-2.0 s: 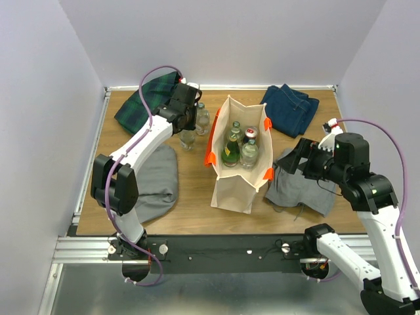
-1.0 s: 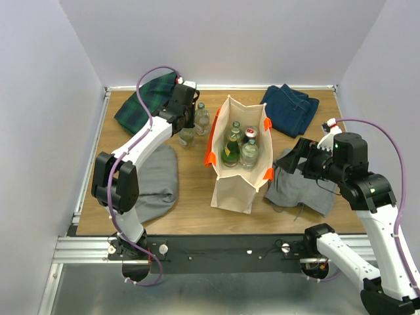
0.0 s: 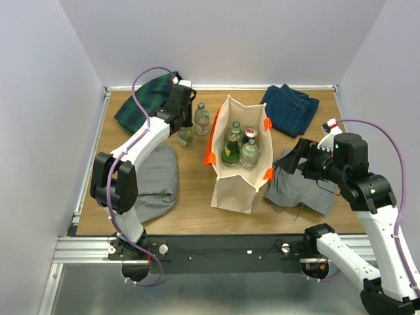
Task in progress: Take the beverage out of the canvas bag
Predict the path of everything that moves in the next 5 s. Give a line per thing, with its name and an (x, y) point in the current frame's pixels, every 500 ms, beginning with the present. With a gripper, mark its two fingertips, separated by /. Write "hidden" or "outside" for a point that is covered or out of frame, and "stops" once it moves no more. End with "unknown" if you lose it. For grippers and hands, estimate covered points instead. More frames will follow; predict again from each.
robot's left gripper: (182, 120)/(188, 121) (181, 120)/(188, 121) (180, 122)/(187, 123) (172, 115)/(185, 115) (165, 107)/(187, 108) (182, 106)/(206, 110) (230, 118)/(251, 127) (237, 131)/(256, 140) (239, 137)/(258, 144) (231, 132)/(251, 139) (227, 134)/(247, 140)
robot's right gripper: (278, 162)/(297, 166) (278, 162)/(297, 166) (276, 162)/(295, 165) (276, 163)/(294, 167) (273, 164)/(291, 168) (268, 169)/(285, 172) (267, 179)/(283, 181) (266, 189)/(282, 190) (263, 192)/(278, 193) (267, 188)/(283, 188) (274, 171)/(290, 172)

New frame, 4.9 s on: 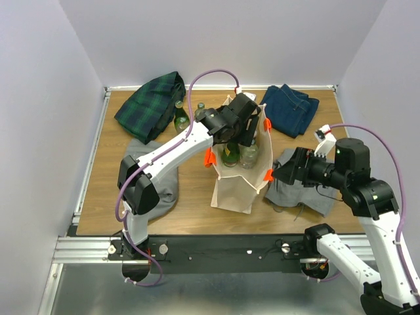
robot's left gripper: (227, 134)/(246, 140) (226, 135)/(245, 141) (225, 134)/(243, 139) (227, 135)/(242, 139) (228, 137)/(240, 140) (229, 137)/(240, 140) (229, 136)/(240, 139) (228, 138)/(239, 141) stops
robot's right gripper: (273, 173)/(289, 174) (280, 164)/(298, 165) (282, 164)/(301, 165) (282, 164)/(301, 166) (283, 164)/(302, 166) (282, 166)/(301, 168) stops

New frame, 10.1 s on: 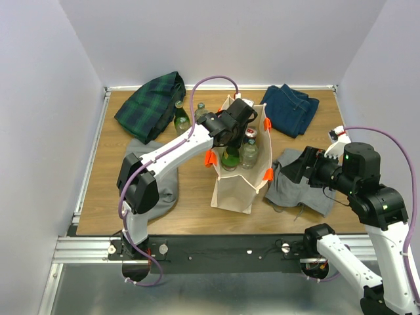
green bottle with yellow label: (230, 156) (229, 152) (228, 149) (227, 145) (225, 140) (222, 136) (215, 130) (203, 128) (194, 127) (197, 126) (203, 127)
robot's left gripper: (230, 141)/(236, 143) (229, 140)/(235, 143) (229, 133)/(235, 136) (226, 128)/(233, 131) (224, 120)/(231, 123) (219, 116)/(227, 119) (210, 108)/(218, 111) (197, 101)/(206, 104) (188, 100)/(197, 102) (191, 103)/(198, 105) (200, 107)/(207, 109)

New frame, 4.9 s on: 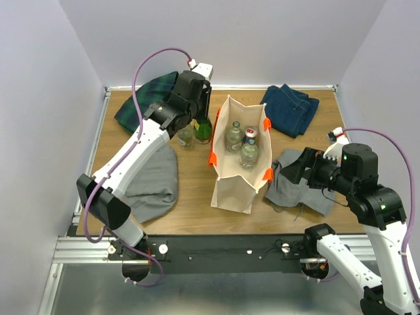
robot's left gripper: (199, 106)/(206, 108) (201, 107)/(208, 109) (203, 114)/(209, 116) (203, 112)/(209, 114) (202, 115)/(208, 116) (201, 115)/(207, 116) (199, 114)/(207, 116) (193, 112)/(207, 114) (184, 97)/(207, 102) (217, 112)/(237, 125) (239, 134)/(257, 147)

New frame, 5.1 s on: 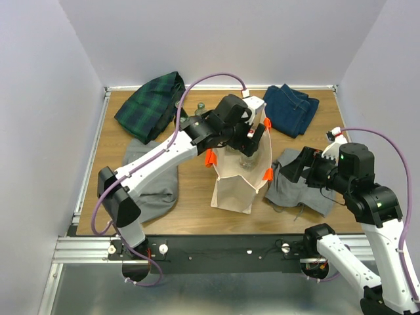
robot's left gripper: (238, 136)/(257, 149) (241, 135)/(260, 146) (242, 138)/(260, 147) (243, 142)/(257, 149) (245, 140)/(259, 147) (247, 141)/(258, 147) stops
robot's right gripper: (281, 169)/(300, 172) (283, 168)/(303, 171) (286, 166)/(306, 170) stops

